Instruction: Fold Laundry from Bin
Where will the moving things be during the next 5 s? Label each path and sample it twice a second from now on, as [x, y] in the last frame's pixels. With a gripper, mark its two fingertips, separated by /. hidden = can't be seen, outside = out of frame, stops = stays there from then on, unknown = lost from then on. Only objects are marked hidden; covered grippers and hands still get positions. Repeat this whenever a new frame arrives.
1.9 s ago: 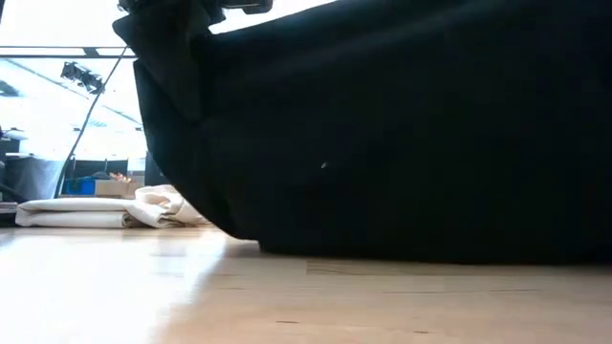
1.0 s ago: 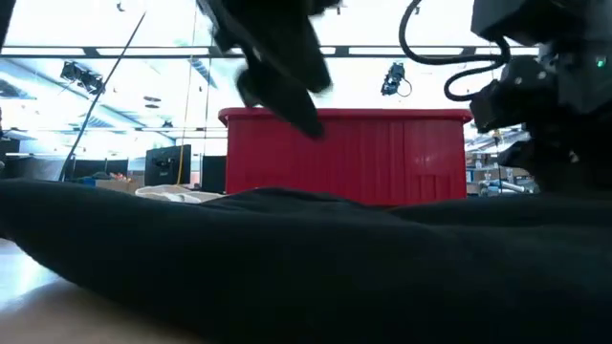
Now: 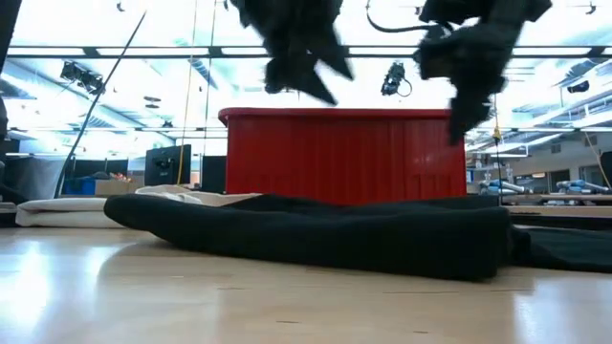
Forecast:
black garment: [368, 237] [368, 237] [370, 237] [377, 234] [395, 220] [394, 196] [338, 218] [307, 217] [298, 217] [293, 216] [292, 216]
robot's left gripper: [337, 104]/[353, 79] [445, 108]/[482, 58] [560, 124]/outside [577, 249]/outside [571, 224]/[574, 223] [476, 95]/[477, 94] [394, 190]/[395, 189] [319, 202]/[319, 201] [319, 160]/[319, 159] [289, 198]/[294, 190] [369, 97]/[379, 60]
robot's right gripper: [449, 136]/[450, 147] [588, 186]/[584, 189] [604, 234]/[599, 230] [599, 241]/[597, 240] [595, 225]/[595, 225] [577, 149]/[577, 149] [486, 145]/[486, 147] [458, 225]/[460, 227] [446, 210]/[448, 212] [439, 210]/[448, 218] [426, 209]/[438, 217]

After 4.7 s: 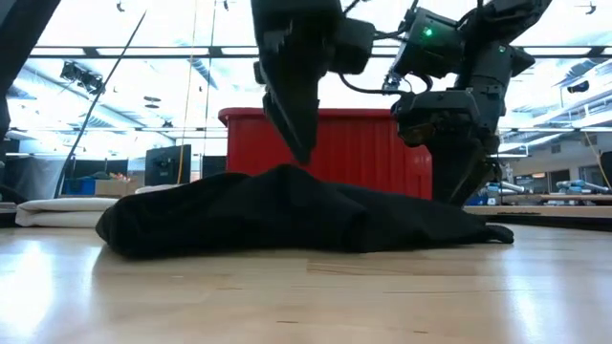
robot's left gripper: [303, 161]/[308, 145] [423, 115]/[439, 81] [411, 217]/[425, 221] [362, 171]/[376, 174] [338, 119]/[338, 111] [359, 180]/[337, 193] [351, 226]/[342, 234] [357, 111]/[357, 110] [358, 123]/[359, 122] [333, 183]/[336, 182] [367, 166]/[369, 165]
robot's right gripper: [437, 210]/[447, 218] [421, 208]/[433, 216] [422, 209]/[435, 216] [436, 214]/[447, 219] [455, 223]/[465, 229] [441, 217]/[452, 225] [438, 216]/[449, 224] [437, 216]/[448, 224] [442, 216]/[452, 225] [473, 205]/[474, 227] [487, 149]/[474, 169]

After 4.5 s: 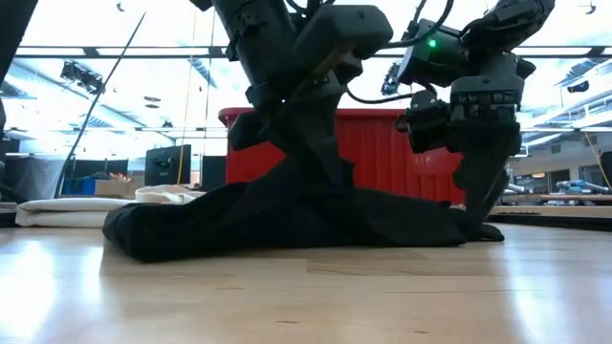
robot's left gripper: [333, 183]/[336, 182] [367, 166]/[369, 165] [358, 167]/[360, 165] [345, 173]/[347, 172] [337, 177]/[339, 176] [335, 166]/[337, 165] [321, 173]/[322, 172] [302, 182]/[325, 171] [279, 169]/[308, 161] [280, 144]/[309, 131] [328, 124]/[365, 93]
robot's right gripper: [473, 205]/[474, 227] [487, 149]/[474, 169] [456, 198]/[439, 196] [452, 250]/[441, 244] [458, 244]/[457, 244] [444, 172]/[444, 174] [405, 184]/[406, 186] [397, 198]/[398, 199] [391, 198]/[393, 200] [380, 194]/[385, 199] [363, 180]/[383, 199]

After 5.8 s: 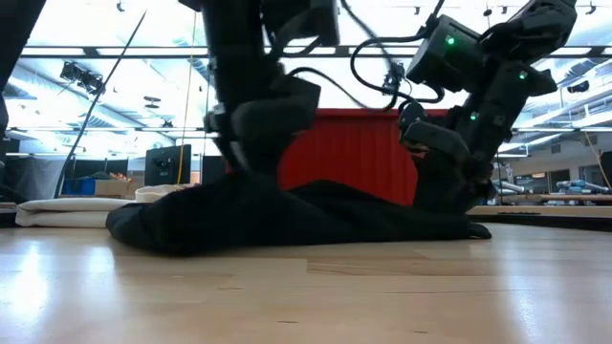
black garment: [285, 217] [285, 214] [283, 215] [282, 216] [276, 204] [270, 191] [271, 190] [272, 189] [272, 188] [278, 195] [287, 206]
robot's left gripper: [249, 191]/[267, 202] [262, 126]/[280, 122] [318, 167]/[328, 165] [303, 192]/[306, 195] [300, 169]/[301, 169] [292, 143]/[294, 143] [300, 138]/[302, 138] [301, 137]/[303, 136] [305, 134]/[307, 133] [302, 132]/[306, 130] [281, 143]/[320, 122]
robot's right gripper: [416, 232]/[431, 238] [415, 235]/[431, 241] [404, 228]/[421, 238] [403, 227]/[419, 237] [404, 227]/[420, 238] [406, 178]/[414, 193] [422, 189]/[415, 191] [436, 213]/[428, 210] [428, 209]/[418, 203] [403, 194]/[402, 194] [389, 188]/[389, 188]

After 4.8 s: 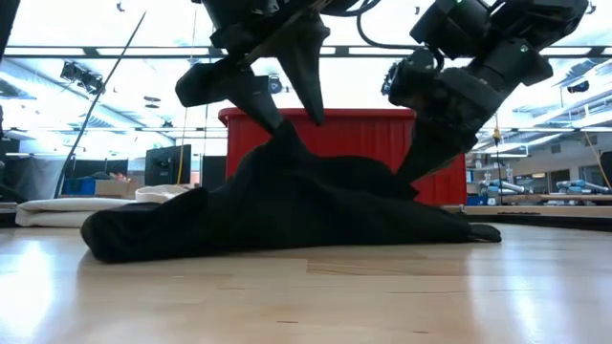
black garment: [287, 204] [287, 208] [284, 213] [282, 219] [282, 219] [282, 219] [282, 219] [273, 215] [251, 206] [229, 197] [217, 197]
robot's left gripper: [287, 140]/[320, 122] [310, 129]/[342, 109] [351, 175]/[374, 170] [338, 180]/[357, 177] [279, 97]/[285, 84] [197, 125]/[190, 113] [164, 203]/[165, 215] [161, 248]/[164, 265] [120, 129]/[117, 125] [93, 86]/[87, 76] [81, 137]/[96, 94]
robot's right gripper: [393, 187]/[393, 188] [379, 186]/[381, 188] [379, 187]/[389, 198] [402, 176]/[411, 189] [419, 147]/[420, 162] [454, 174]/[454, 186] [467, 183]/[466, 192] [466, 181]/[465, 191] [559, 177]/[544, 193] [528, 165]/[512, 180] [488, 183]/[480, 192]

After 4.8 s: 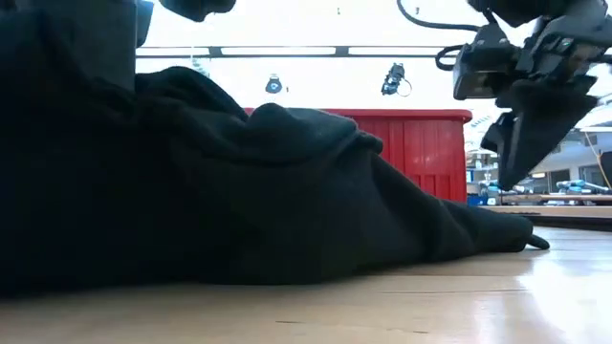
black garment: [215, 191] [219, 207] [223, 223] [225, 231] [240, 249] [320, 243] [339, 241] [342, 239] [348, 234] [354, 229] [354, 229]
robot's left gripper: [114, 115]/[117, 100] [99, 127]/[127, 55] outside [51, 224]/[42, 131] [215, 271]/[268, 239] [445, 165]/[501, 111] [474, 142]/[537, 69] [306, 189]/[321, 169] [393, 241]/[410, 238] [292, 109]/[285, 84] [154, 127]/[97, 120]
robot's right gripper: [514, 179]/[504, 190] [520, 221]/[502, 222] [499, 220]/[476, 217] [472, 195]/[457, 203] [467, 198]/[454, 204] [488, 227]/[485, 227] [489, 172]/[487, 180] [517, 100]/[497, 133] [484, 97]/[482, 126] [550, 104]/[531, 133] [485, 81]/[466, 106]

